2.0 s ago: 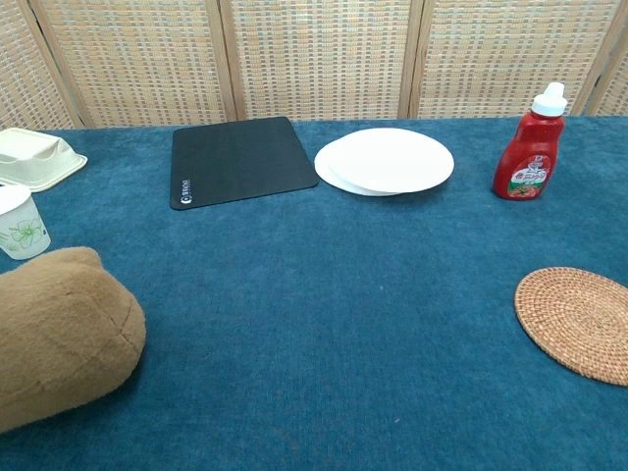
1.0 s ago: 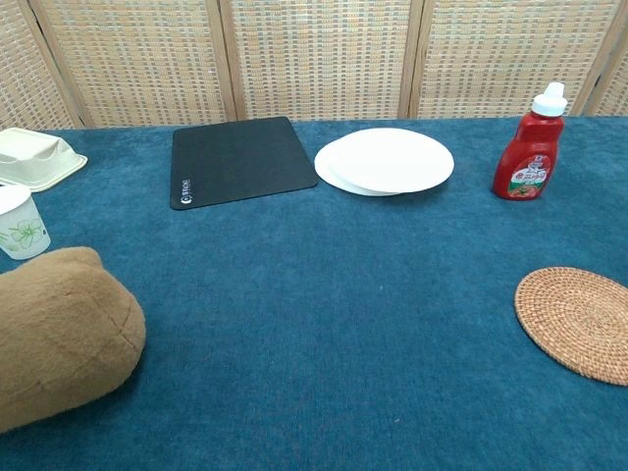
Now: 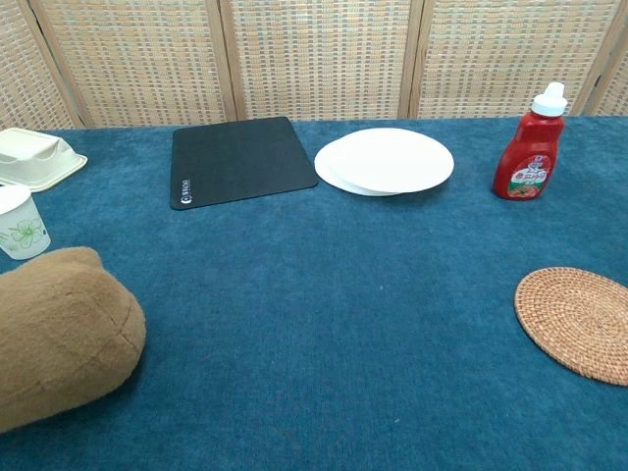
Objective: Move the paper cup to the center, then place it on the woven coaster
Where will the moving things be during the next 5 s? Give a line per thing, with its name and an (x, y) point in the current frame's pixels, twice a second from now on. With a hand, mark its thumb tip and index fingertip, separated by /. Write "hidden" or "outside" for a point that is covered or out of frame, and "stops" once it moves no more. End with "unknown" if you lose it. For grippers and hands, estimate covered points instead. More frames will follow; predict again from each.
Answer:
white floral paper cup: (16, 222) (16, 222) (16, 222) (16, 222) (15, 223) (14, 222) (28, 190) (124, 141) (229, 150) (307, 181) (338, 223)
left robot hand: outside outside (0, 204)/(6, 151) (0, 215)/(30, 169) (0, 228)/(34, 191) (2, 233)/(31, 200) (10, 203)/(47, 167) (107, 156)/(147, 115) (212, 165)/(252, 119) (292, 197)/(329, 152) (323, 216)/(357, 181)

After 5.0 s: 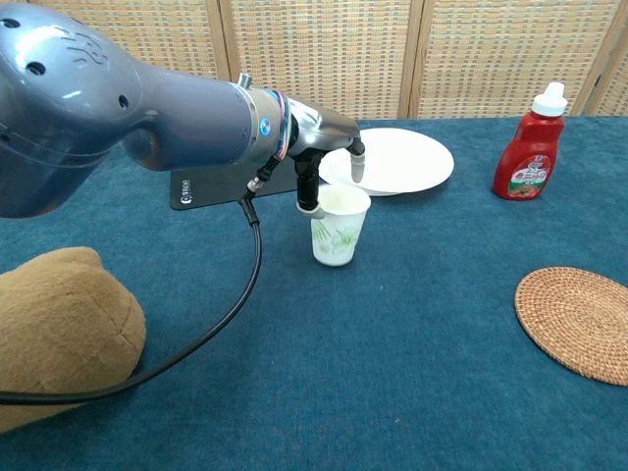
left robot hand: (323, 216)/(357, 181) (317, 240)/(374, 169) (264, 184)/(324, 95) (94, 140)/(148, 29) outside outside outside outside outside outside outside
right robot hand: outside outside outside outside outside outside (511, 187)/(453, 61) (403, 214)/(347, 118) (368, 240)/(317, 162) (368, 254)/(327, 190) (365, 257)/(334, 205)

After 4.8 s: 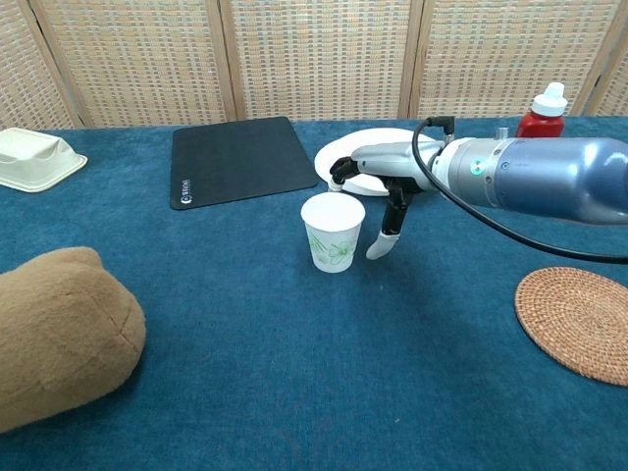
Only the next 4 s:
white floral paper cup: (333, 231) (335, 237) (368, 228) (416, 220) (522, 224) (593, 252) (604, 281) (598, 286) (601, 281)
right robot hand: (369, 256)/(334, 201) (360, 258)/(334, 212) (393, 246)/(366, 202) (441, 236)/(414, 194) (549, 242)/(517, 197) (619, 268)/(589, 220) (626, 297)/(603, 246) (626, 296)/(578, 229) (626, 251)/(593, 174)

